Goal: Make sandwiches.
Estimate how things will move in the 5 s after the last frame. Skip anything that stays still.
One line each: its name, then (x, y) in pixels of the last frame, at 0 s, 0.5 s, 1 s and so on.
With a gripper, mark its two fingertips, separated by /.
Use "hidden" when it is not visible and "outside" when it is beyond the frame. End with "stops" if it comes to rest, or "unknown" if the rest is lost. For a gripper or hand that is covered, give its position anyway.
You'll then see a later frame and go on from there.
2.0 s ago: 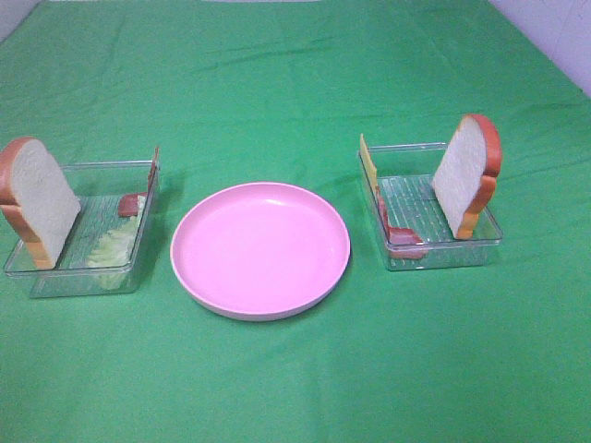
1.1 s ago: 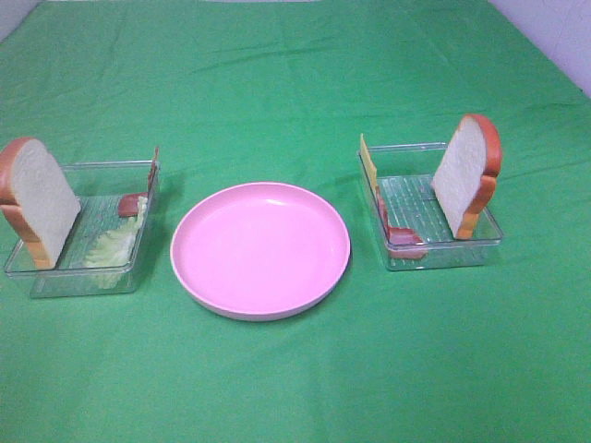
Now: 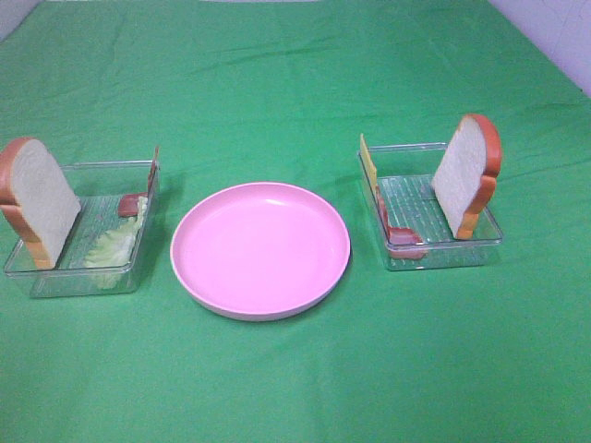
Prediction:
bread slice: (39, 203) (39, 203) (39, 203) (39, 203) (39, 203) (42, 203) (32, 173) (17, 116) (109, 70) (222, 156) (225, 165)
left gripper: outside outside outside outside outside (25, 175)/(58, 175) outside outside (77, 27)/(88, 19) (199, 128)/(213, 120) (191, 138)/(207, 130)

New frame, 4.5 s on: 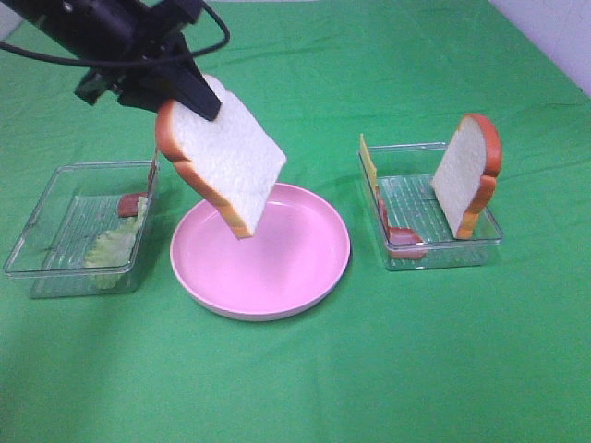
bread slice: (222, 155) (225, 165) (228, 174) (231, 184) (235, 194) (238, 203) (241, 213) (244, 223) (248, 232) (251, 242) (254, 252)
left gripper: (199, 127)/(213, 119) (192, 137)/(208, 130) (184, 147)/(202, 140) (176, 156)/(196, 151) (169, 166)/(190, 162) (161, 175)/(185, 172) (153, 185)/(179, 183) (146, 194)/(173, 194) (138, 204)/(167, 205) (130, 213)/(162, 215) (123, 223)/(156, 226)

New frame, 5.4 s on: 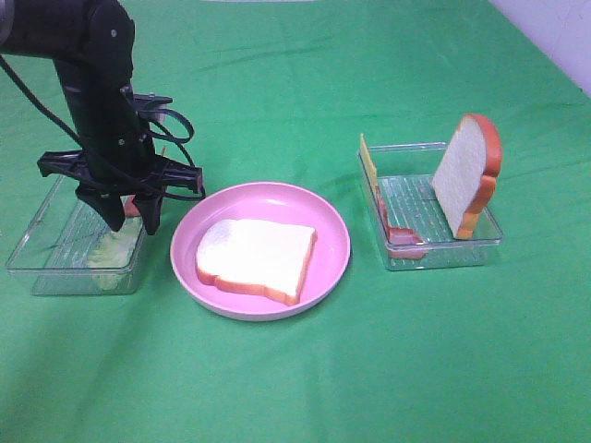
lettuce leaf: (116, 247) (116, 247) (116, 246) (146, 223) (255, 193) (297, 225) (267, 225) (242, 246) (235, 250) stops
left gripper: (116, 231)/(151, 234) (112, 221)/(147, 225) (122, 221)/(128, 221) (143, 194)/(150, 194) (227, 168)/(235, 165) (276, 204)/(284, 203) (228, 206)/(236, 207) (202, 221)/(212, 223) (191, 210)/(230, 216) (183, 139)/(245, 148) (121, 115)/(187, 124)

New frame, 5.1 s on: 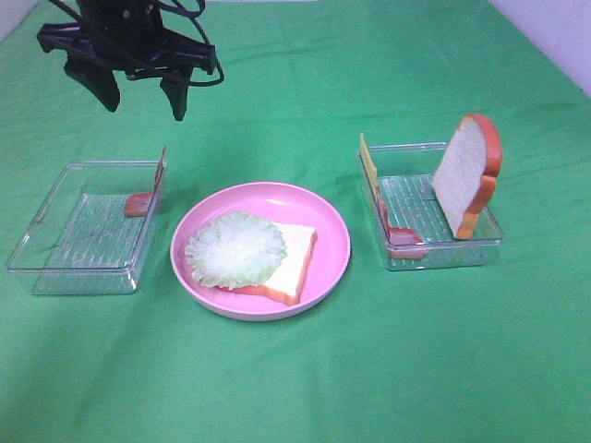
bacon strip: (148, 189) (148, 189) (148, 189) (148, 189) (148, 189) (147, 189) (146, 188) (156, 176) (221, 152) (300, 172) (280, 200)
left gripper: (113, 112)/(179, 121) (117, 139)/(174, 147) (127, 153)/(173, 160) (133, 162)/(173, 167) (134, 161)/(174, 168) (135, 170)/(167, 175) (150, 170)/(155, 171) (159, 155)/(165, 156) (217, 129)/(223, 129) (291, 151)/(299, 150) (266, 180)/(273, 180)

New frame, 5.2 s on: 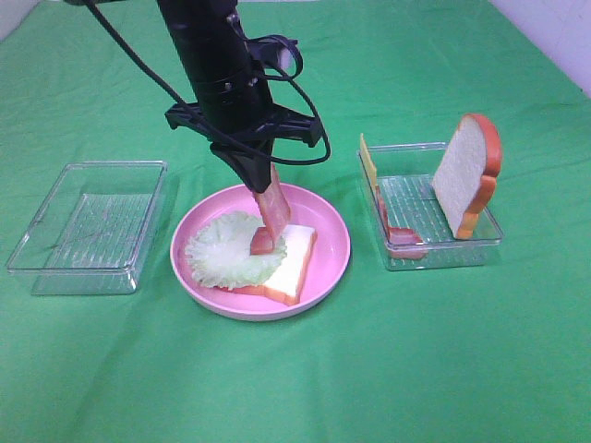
bacon strip: (272, 210) (285, 219) (275, 227) (260, 227) (252, 237) stops
left gripper: (256, 192)/(263, 192) (279, 196)/(287, 196) (246, 199)/(253, 199) (224, 191)/(244, 194) (204, 174)/(262, 188) (169, 45)/(240, 57) outside outside outside outside outside

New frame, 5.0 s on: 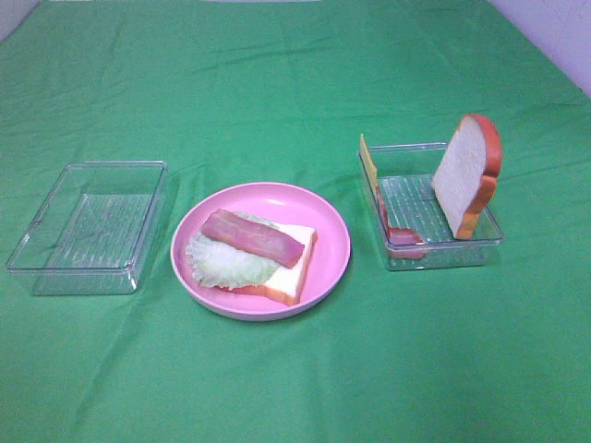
bacon strip: (396, 232) (396, 232) (396, 232) (396, 232) (396, 232) (396, 231) (397, 227) (386, 201) (335, 169) (279, 143) (166, 220)
right gripper: outside (568, 184)/(589, 189) (482, 147)/(539, 150) (377, 164)/(435, 163) (360, 195)/(413, 193) (365, 212)/(404, 208) (381, 207)/(391, 204) (379, 184)/(388, 180) (332, 147)/(341, 144) (281, 118)/(290, 115) (167, 195)/(175, 193)

